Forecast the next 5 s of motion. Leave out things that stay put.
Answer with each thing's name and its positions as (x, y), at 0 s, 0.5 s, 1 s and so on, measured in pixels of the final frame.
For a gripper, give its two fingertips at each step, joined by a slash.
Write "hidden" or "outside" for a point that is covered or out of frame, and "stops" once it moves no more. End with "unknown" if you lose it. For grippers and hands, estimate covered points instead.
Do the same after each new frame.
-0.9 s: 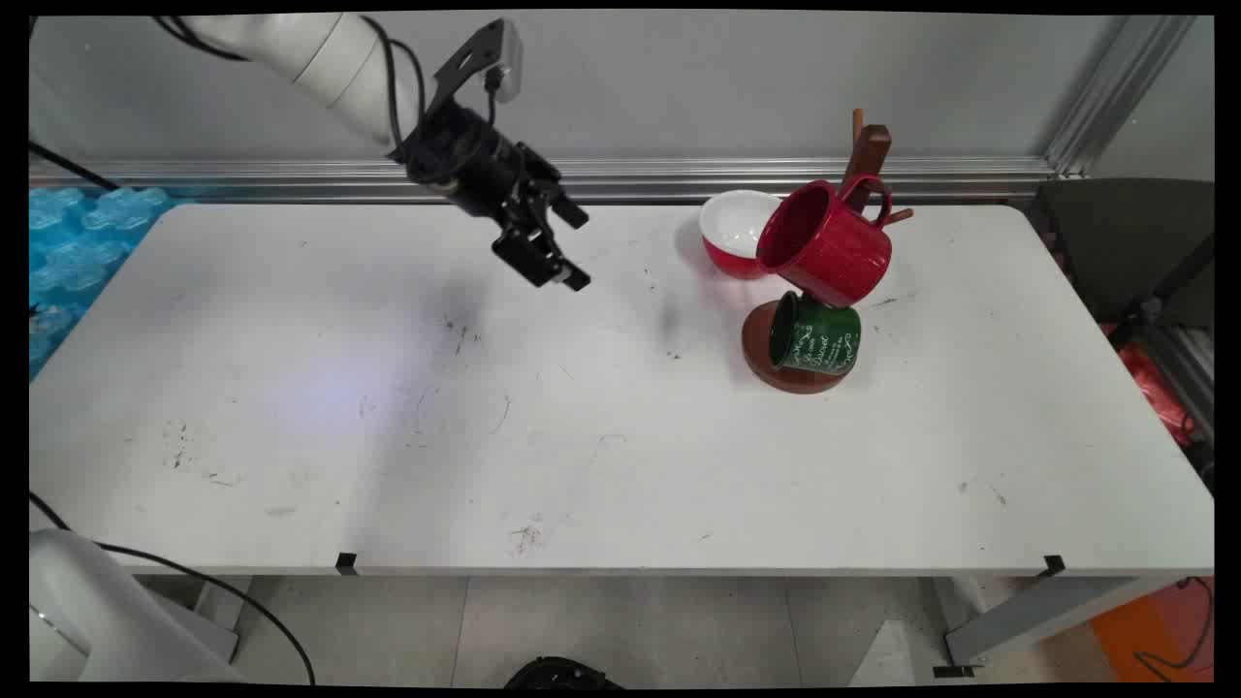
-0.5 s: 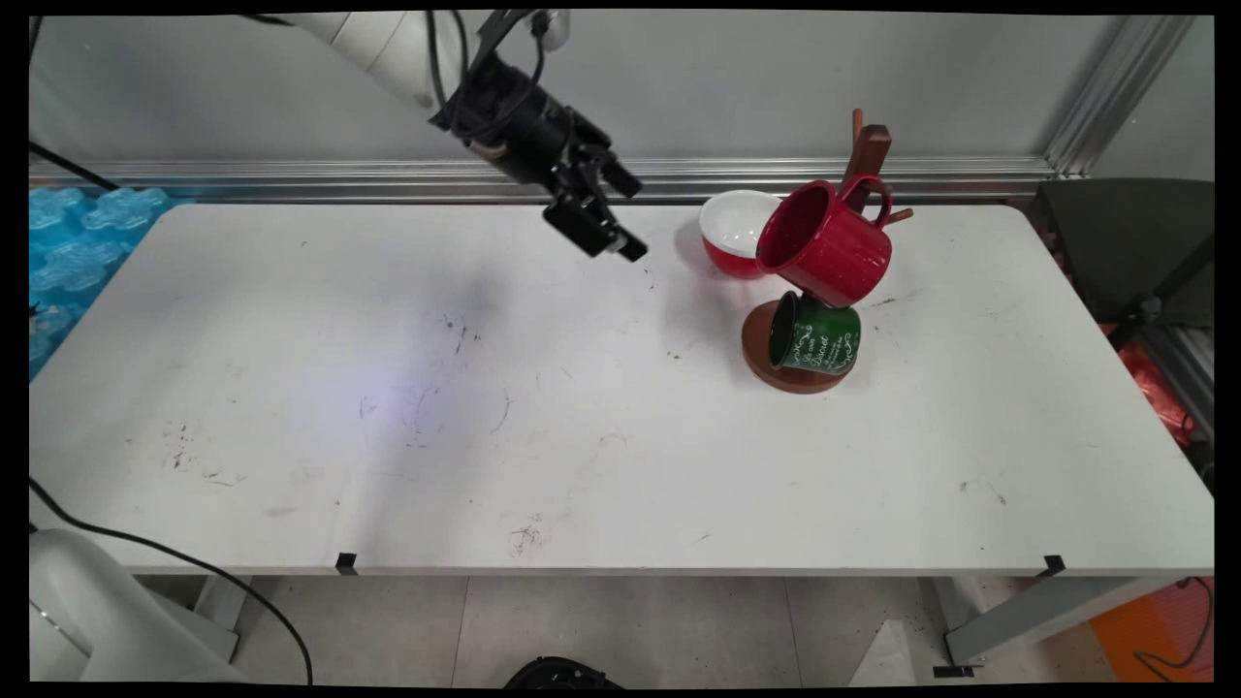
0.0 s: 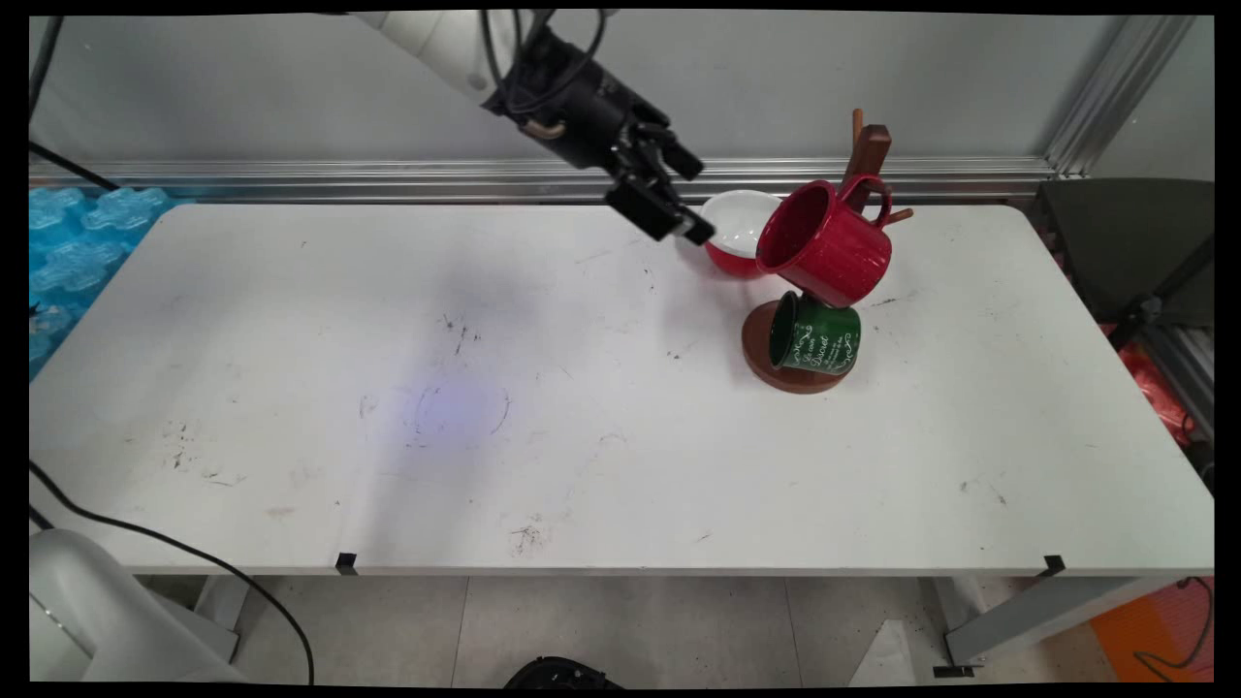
red mug: (826, 242) (826, 242) (826, 242) (829, 241) (838, 235) (848, 232) (863, 239) (821, 244) (771, 247) (717, 247) (649, 230)
black robot gripper: (706, 237)/(698, 169) (777, 235)/(762, 165) (809, 254)/(794, 187) (829, 266)/(816, 209) (833, 263)/(822, 227) (838, 262)/(829, 242) (851, 270)/(842, 251) (807, 274)/(799, 255) (753, 277)/(747, 257) (696, 275)/(692, 256) (625, 256)/(625, 238)

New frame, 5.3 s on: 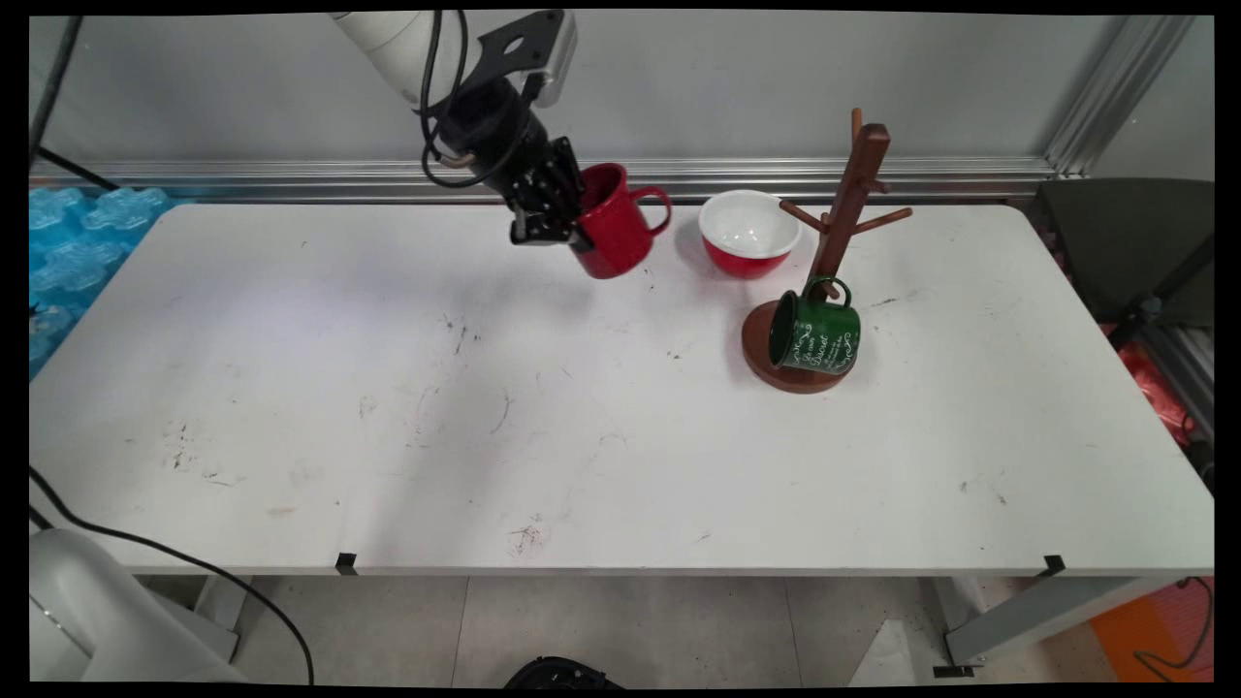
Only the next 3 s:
red mug: (613, 221) (574, 225) (550, 233) (545, 245) (547, 259) (553, 272) (556, 279)
black robot gripper: (587, 246)/(589, 229) (549, 251)/(555, 234) (526, 258)/(534, 242) (524, 270)/(532, 254) (530, 284)/(537, 266) (536, 295)/(542, 278) (539, 302)/(545, 285)

